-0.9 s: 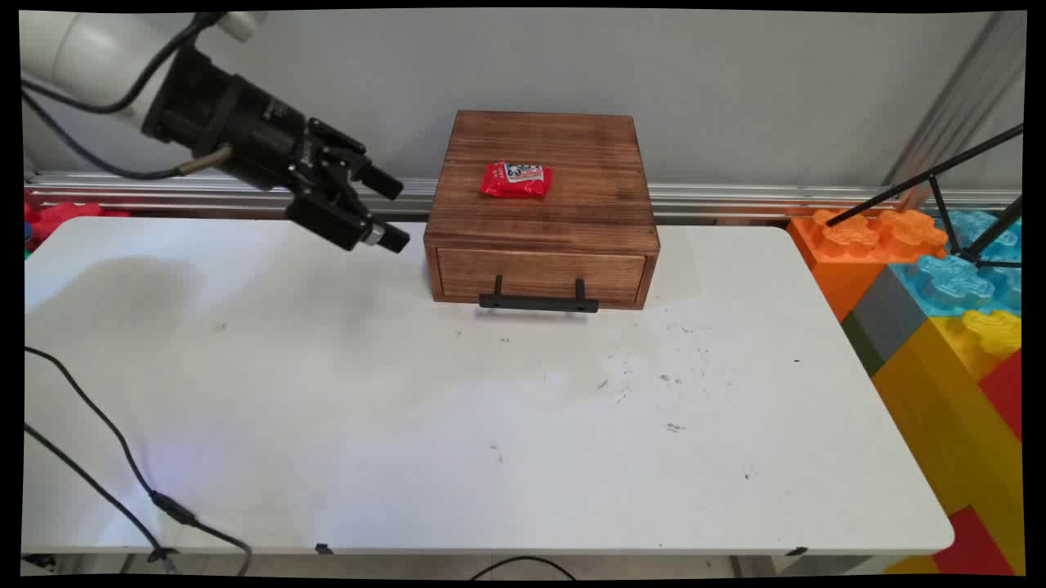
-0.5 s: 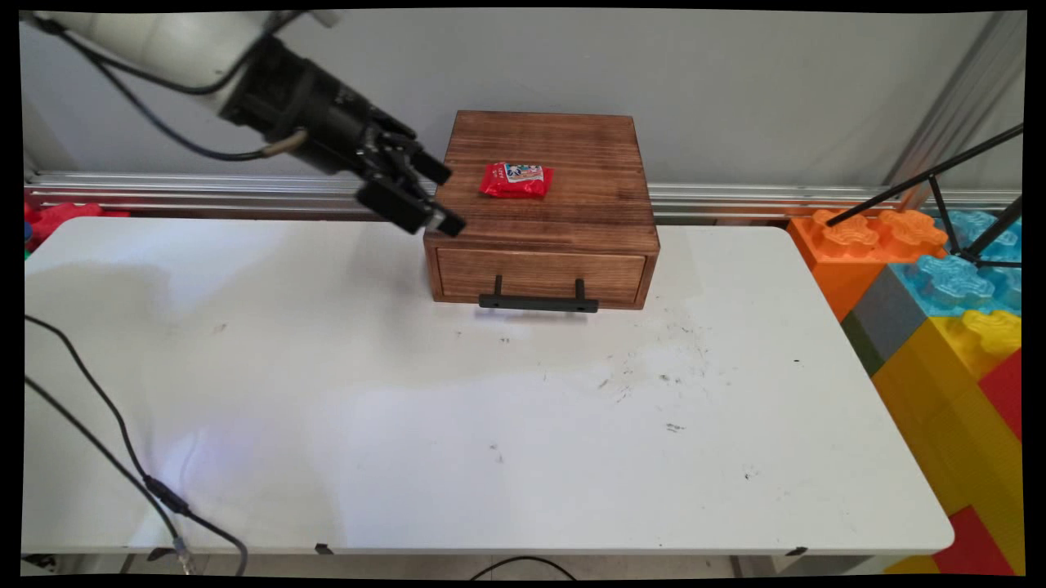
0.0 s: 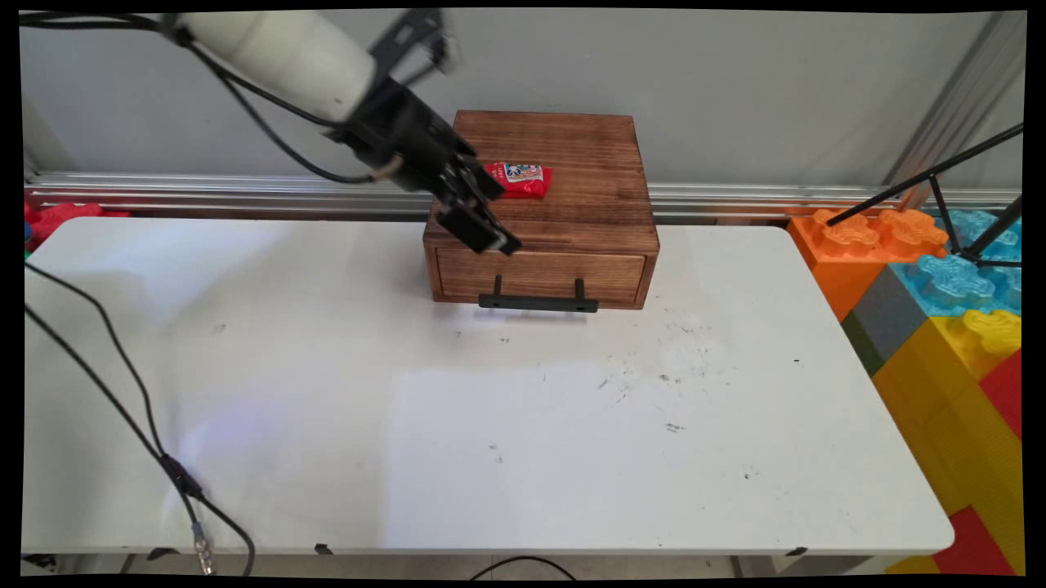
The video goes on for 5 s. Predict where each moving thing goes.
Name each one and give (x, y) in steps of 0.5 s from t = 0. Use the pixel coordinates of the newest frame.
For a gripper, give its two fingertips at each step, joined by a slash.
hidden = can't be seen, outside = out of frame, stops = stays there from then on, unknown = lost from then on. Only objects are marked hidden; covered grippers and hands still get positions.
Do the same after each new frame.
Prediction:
wooden drawer with black handle: (541, 237) (541, 237) (541, 237) (541, 237) (541, 237) (541, 239) (541, 245) (541, 256) (541, 269) (541, 282) (541, 296)
black robot gripper: (517, 248)/(500, 194) (538, 288)/(529, 231) (534, 319)/(536, 263) (530, 338)/(531, 284) (532, 350)/(532, 296) (535, 361)/(534, 305) (538, 376)/(537, 318) (540, 396)/(538, 335) (542, 419)/(540, 356) (545, 442)/(542, 376) (541, 464)/(539, 395)

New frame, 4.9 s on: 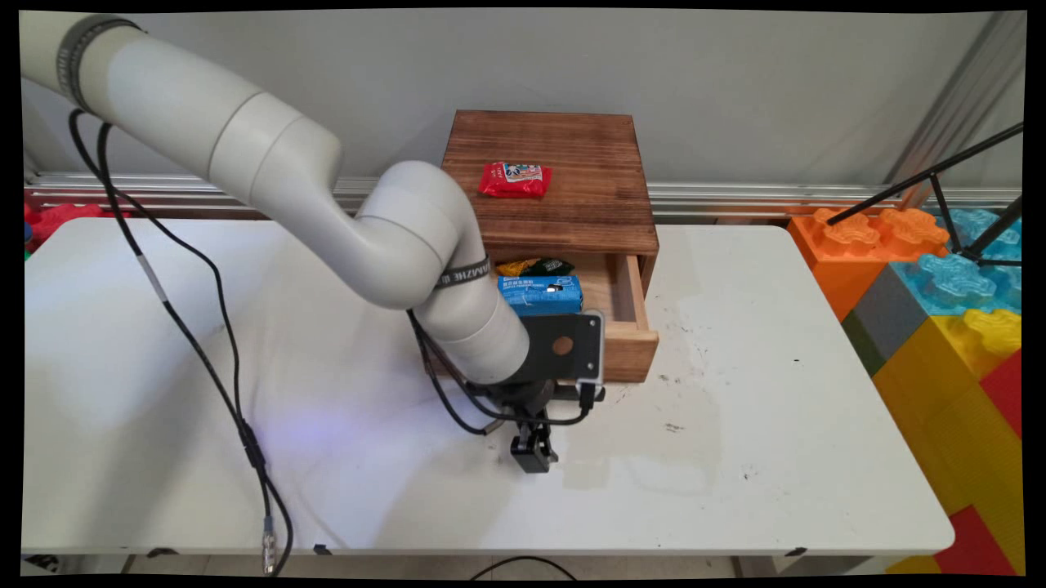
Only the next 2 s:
wooden drawer with black handle: (541, 292) (541, 305) (541, 320) (541, 335) (541, 350)
small blue box: (539, 294) (538, 308) (538, 323) (538, 338) (538, 353)
yellow and green snack packet: (534, 268) (533, 279) (533, 293) (533, 307) (531, 320)
black robot gripper: (546, 459)/(543, 390) (529, 477)/(530, 407) (518, 501)/(522, 428) (509, 527)/(516, 449) (507, 552)/(515, 470)

